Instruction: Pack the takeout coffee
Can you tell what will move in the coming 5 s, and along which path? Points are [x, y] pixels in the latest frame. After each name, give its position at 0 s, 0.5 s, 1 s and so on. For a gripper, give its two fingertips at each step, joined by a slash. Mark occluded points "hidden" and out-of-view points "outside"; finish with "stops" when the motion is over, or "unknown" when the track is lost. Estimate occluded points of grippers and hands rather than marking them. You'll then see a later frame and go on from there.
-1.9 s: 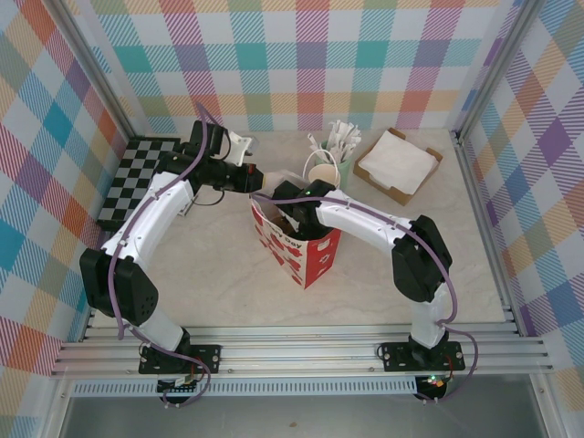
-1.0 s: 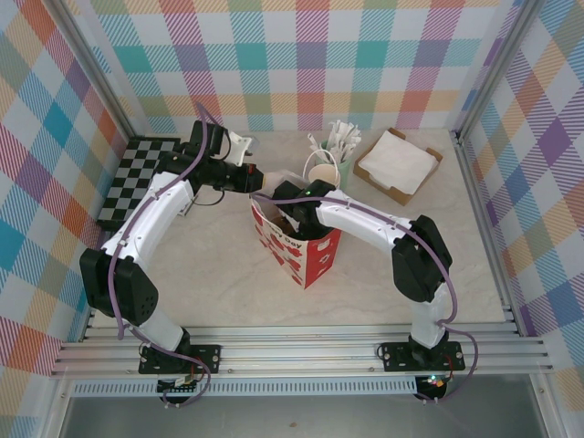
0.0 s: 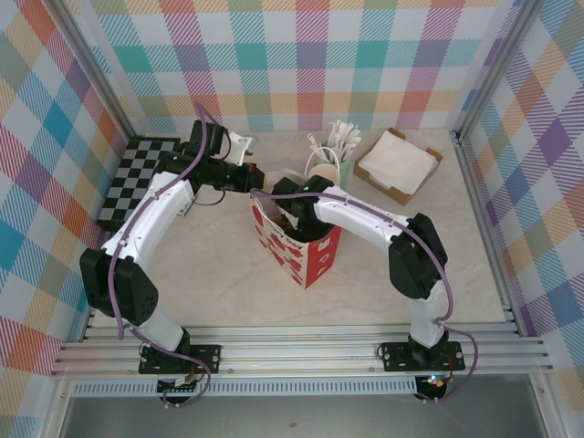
robot's right gripper: [298, 257]/[320, 243] [297, 255]/[319, 241] [296, 255]/[320, 240] [292, 253]/[320, 236] [290, 250]/[319, 233] [289, 241]/[318, 224] [287, 218]/[319, 203] [279, 183]/[314, 169] [300, 167]/[338, 159] [333, 195]/[370, 201] [336, 219]/[365, 228]

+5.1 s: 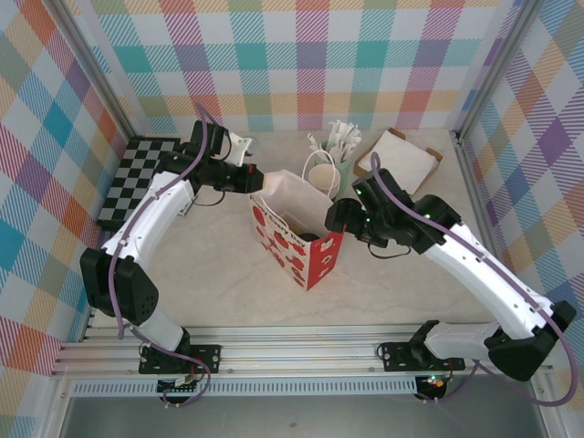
paper bag with red print: [297, 227] [296, 227] [290, 223] [279, 217] [282, 217] [286, 213] [292, 213] [298, 213] stops
robot's left gripper: [265, 184]/[265, 184] [265, 184]/[265, 184] [261, 181]/[262, 181] [244, 183]/[245, 183] [240, 204]/[240, 204] [247, 200]/[248, 200] [255, 196]/[255, 196] [258, 196]/[258, 196] [249, 199]/[272, 192] [218, 190]/[250, 177] [211, 192]/[244, 177]
robot's right gripper: [332, 220]/[360, 230] [326, 225]/[340, 229] [326, 217]/[326, 217] [317, 199]/[317, 199] [316, 186]/[316, 186] [324, 187]/[325, 187] [329, 179]/[341, 180] [365, 144]/[386, 151] [350, 123]/[365, 124] [342, 124]/[354, 124] [339, 127]/[350, 127]

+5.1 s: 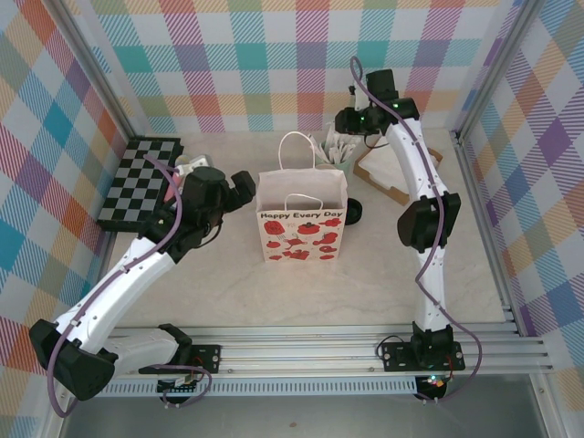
white wrapped straw: [339, 146] [339, 146] [339, 146] [339, 146] [339, 144] [340, 135] [336, 131] [328, 134] [320, 137] [302, 167] [290, 194]
robot's left gripper: [211, 194]/[244, 179] [214, 196]/[245, 181] [214, 196]/[245, 179] [213, 196]/[245, 180] [213, 196]/[244, 179] [215, 193]/[246, 177] [231, 164]/[263, 163] [242, 155]/[273, 153] [221, 179]/[252, 164] [203, 197]/[232, 174] [207, 208]/[233, 182]
robot's right gripper: [338, 126]/[349, 126] [336, 123]/[350, 122] [335, 121]/[344, 120] [334, 122]/[343, 122] [335, 123]/[340, 123] [340, 110]/[342, 109] [354, 78]/[354, 78] [383, 67]/[383, 67] [365, 88]/[365, 88] [316, 137]/[316, 137] [296, 165]/[296, 165]

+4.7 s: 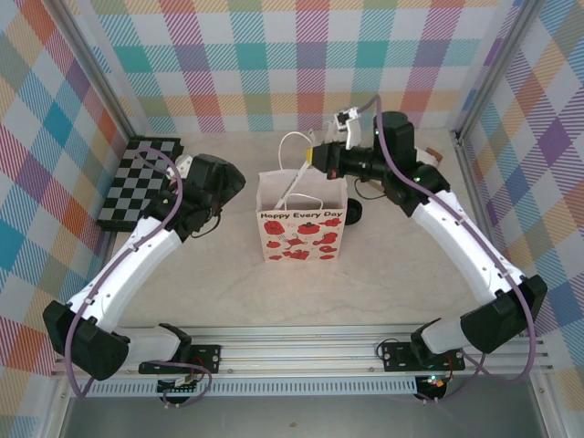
white wrapped straw: [292, 186] [289, 199] [295, 207] [307, 209] stops
white paper napkin: [397, 162] [397, 162] [397, 162] [397, 162] [397, 162] [397, 162] [397, 162] [397, 162] [397, 163] [397, 161] [399, 145]
robot's left gripper: [203, 200]/[231, 176] [210, 209]/[235, 184] [210, 209]/[235, 184] [211, 198]/[239, 177] [228, 186]/[255, 171] [228, 181]/[254, 168] [220, 181]/[246, 168] [215, 182]/[241, 169] [213, 182]/[239, 168] [212, 186]/[238, 171] [214, 189]/[241, 175]
robot's right gripper: [306, 153]/[306, 153] [293, 168]/[293, 168] [294, 176]/[301, 176] [338, 156]/[363, 159] [374, 168]/[399, 172] [379, 172]/[399, 166] [376, 179]/[390, 167] [372, 181]/[383, 169] [375, 170]/[381, 164] [378, 165]/[379, 165] [391, 133]/[391, 133]

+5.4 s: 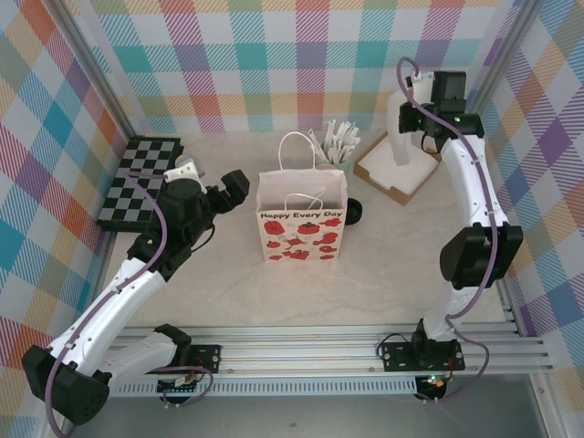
white paper napkin: [401, 126] [375, 119] [349, 111] [334, 130] [318, 151] [321, 157] [316, 157] stops
robot's left gripper: [211, 188]/[240, 174] [221, 156]/[255, 157] [278, 137]/[298, 170] [297, 115]/[313, 156] [313, 132]/[316, 173] [314, 155]/[314, 174] [308, 162]/[308, 164] [306, 166]/[306, 168] [305, 166]/[305, 169] [304, 164]/[305, 168] [303, 158]/[304, 173]
robot's right gripper: [404, 111]/[404, 111] [383, 105]/[383, 105] [361, 94]/[361, 94] [320, 117]/[320, 117] [302, 132]/[302, 132] [302, 135]/[302, 135] [307, 151]/[320, 124] [307, 169]/[313, 135] [304, 166]/[302, 141] [304, 169]/[303, 150] [306, 155]/[306, 155]

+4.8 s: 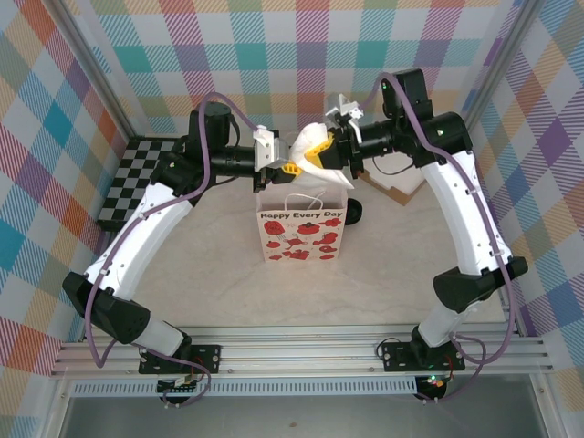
white paper napkin: [318, 157] [312, 160] [300, 172] [295, 179] [290, 185] [287, 190] [286, 193] [286, 194] [285, 196] [285, 202] [285, 203]
robot's left gripper: [304, 162]/[304, 168] [287, 156]/[292, 185] [240, 156]/[269, 185] [198, 168]/[233, 161] [199, 189]/[232, 173] [202, 186]/[234, 171] [206, 188]/[238, 172] [210, 188]/[242, 174] [216, 188]/[248, 176] [221, 187]/[253, 176] [227, 186]/[258, 174]
robot's right gripper: [306, 157]/[306, 157] [304, 152]/[304, 152] [291, 165]/[291, 164] [281, 171]/[281, 171] [278, 182]/[278, 182] [278, 188]/[279, 186] [278, 193]/[279, 190] [277, 200]/[282, 189] [279, 197]/[281, 191] [280, 205]/[283, 199] [280, 198]/[289, 180]

